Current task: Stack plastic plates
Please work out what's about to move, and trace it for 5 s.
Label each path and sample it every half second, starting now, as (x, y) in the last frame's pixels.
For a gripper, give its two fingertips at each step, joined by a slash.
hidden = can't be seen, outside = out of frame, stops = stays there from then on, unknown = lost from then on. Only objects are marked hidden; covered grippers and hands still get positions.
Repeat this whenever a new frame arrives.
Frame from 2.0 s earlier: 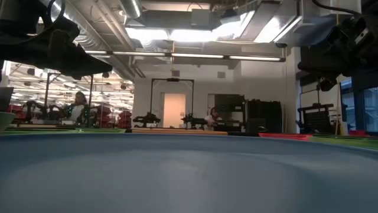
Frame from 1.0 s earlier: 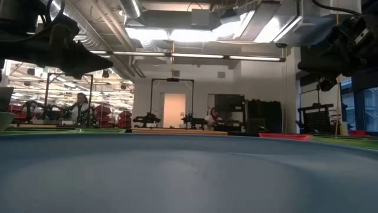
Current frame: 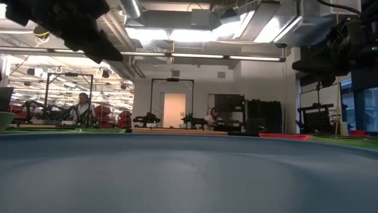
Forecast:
green plastic bowl: (4, 121) (4, 121) (4, 121) (4, 121) (9, 122) (40, 73) (80, 36) (126, 75) (169, 112) (174, 111) (180, 110)
left gripper: (122, 59)/(99, 63) (84, 60)/(76, 75) (47, 97)/(37, 100) (11, 131)/(1, 124) (1, 123)/(0, 118) outside outside outside outside outside outside
right gripper: (292, 67)/(294, 64) (290, 44)/(295, 35) (283, 40)/(290, 31) (277, 37)/(286, 27) (276, 39)/(282, 29) (276, 39)/(282, 29) (276, 39)/(282, 29) (276, 39)/(282, 29) (276, 39)/(282, 29) outside outside

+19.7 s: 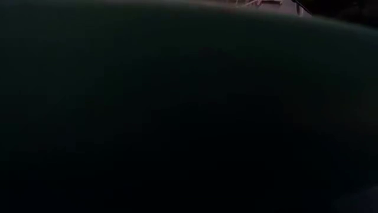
translucent green plate: hidden hidden hidden (138, 10) (145, 15) hidden hidden hidden hidden hidden hidden

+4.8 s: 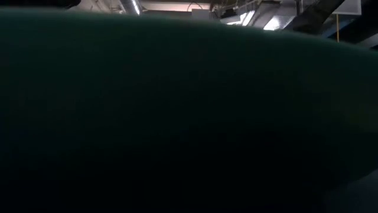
translucent red plate: hidden hidden (190, 12) (168, 12) hidden hidden hidden hidden hidden hidden hidden

